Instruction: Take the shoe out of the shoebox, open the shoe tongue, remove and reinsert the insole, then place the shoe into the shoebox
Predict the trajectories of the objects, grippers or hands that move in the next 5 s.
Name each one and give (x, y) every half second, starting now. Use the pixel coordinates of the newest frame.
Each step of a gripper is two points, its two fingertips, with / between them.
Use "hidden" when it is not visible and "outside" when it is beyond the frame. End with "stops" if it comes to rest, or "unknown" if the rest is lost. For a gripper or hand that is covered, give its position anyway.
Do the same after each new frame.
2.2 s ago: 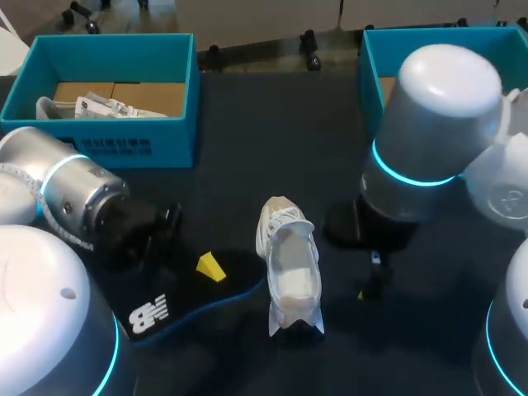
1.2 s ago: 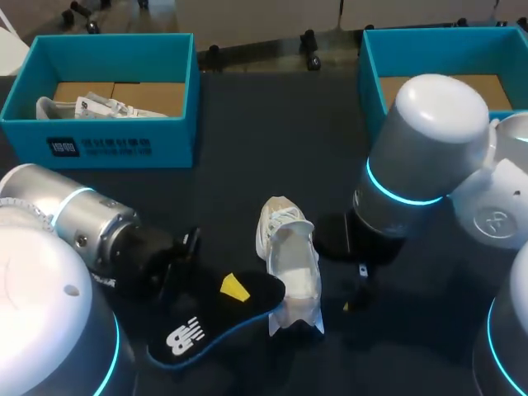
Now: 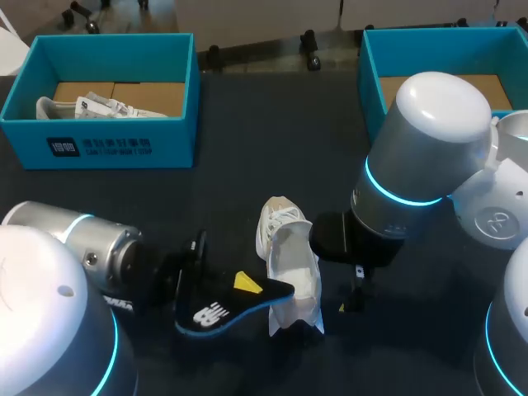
black insole with blue edge: (228, 302) (260, 314) (270, 313) (282, 311) (288, 306) (293, 303) (295, 299) (296, 296) (297, 293) (298, 288) (299, 282)
robot's left gripper: (259, 294)/(259, 298) (277, 299)/(276, 303) (286, 302)/(285, 306) (295, 296)/(295, 300) (300, 294)/(300, 298) (301, 289)/(301, 293) (304, 286)/(304, 290) (306, 281)/(306, 284) (302, 280)/(302, 283) (300, 277)/(300, 280) (301, 271)/(301, 274)

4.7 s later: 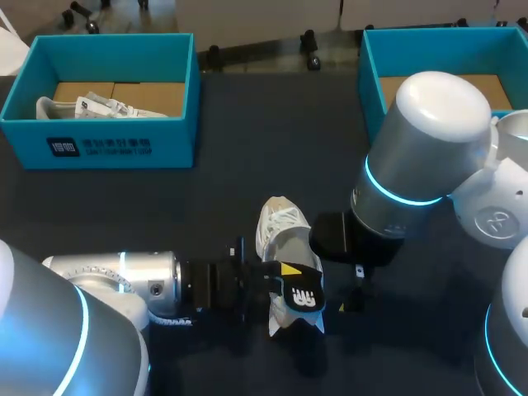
black insole with blue edge: (298, 285) (300, 280) (299, 282) (298, 280) (297, 276) (296, 272) (295, 268) (294, 266) (294, 263) stops

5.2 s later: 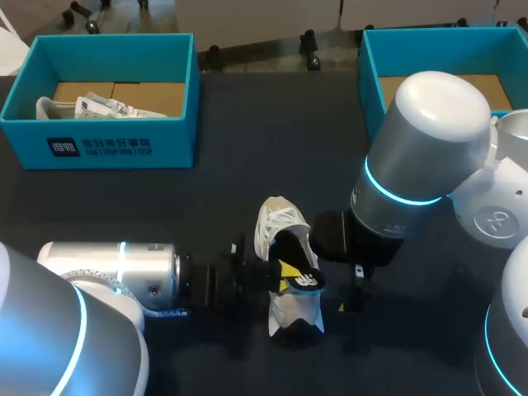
robot's left gripper: (300, 275)/(299, 278) (301, 269)/(300, 271) (303, 268)/(302, 278) (302, 279)/(301, 283) (299, 281)/(299, 284) (298, 275)/(297, 277) (298, 268)/(297, 281) (299, 280)/(298, 282) (298, 274)/(298, 277) (295, 265)/(290, 285) (281, 265)/(273, 284)

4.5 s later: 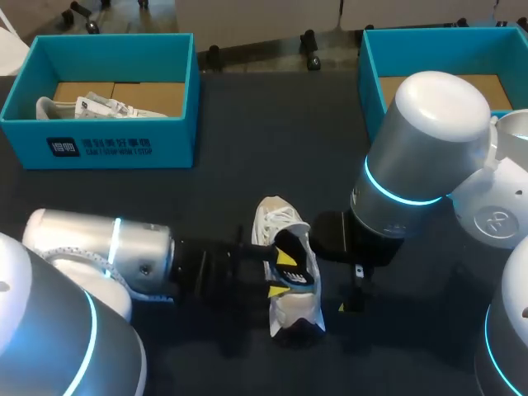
robot's left gripper: (295, 265)/(290, 285) (281, 265)/(273, 284) (261, 266)/(260, 267) (244, 265)/(244, 266) (246, 269)/(245, 270) (270, 262)/(269, 263) (279, 266)/(278, 266) (286, 282)/(285, 282) (285, 292)/(284, 292) (289, 295)/(288, 295) (290, 306)/(289, 306)
robot's right gripper: (346, 309)/(342, 266) (346, 309)/(342, 266) (356, 307)/(350, 263) (394, 291)/(384, 248) (416, 292)/(404, 248) (449, 274)/(435, 232) stops

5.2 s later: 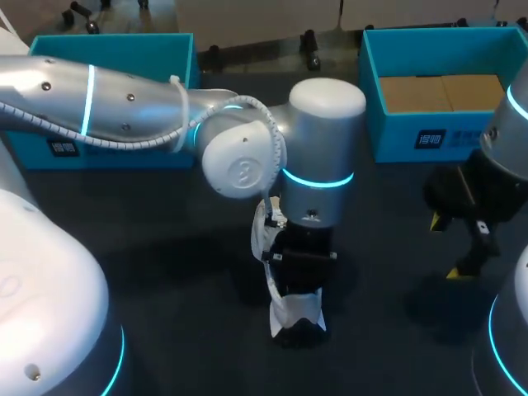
robot's left gripper: (298, 305)/(297, 304) (299, 309)/(298, 309) (298, 313)/(297, 313) (295, 300)/(295, 300) (289, 311)/(288, 311) (299, 305)/(299, 305) (298, 311)/(298, 311) (302, 283)/(301, 283) (297, 273)/(295, 273) (302, 273)/(283, 277) (311, 268)/(267, 278)

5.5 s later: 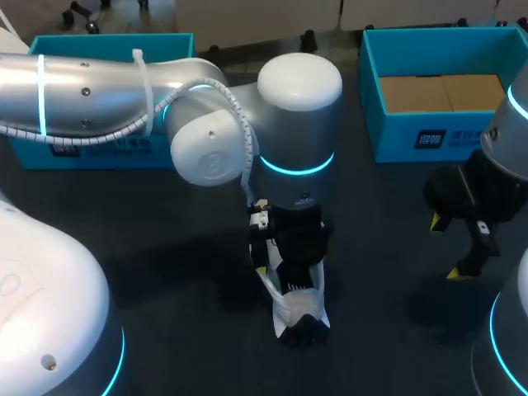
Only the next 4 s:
robot's left gripper: (310, 260)/(266, 271) (312, 268)/(266, 276) (312, 262)/(267, 270) (310, 248)/(266, 258) (310, 215)/(266, 229) (292, 207)/(267, 214) (287, 241)/(273, 244) (296, 257)/(286, 260) (293, 261)/(281, 264)

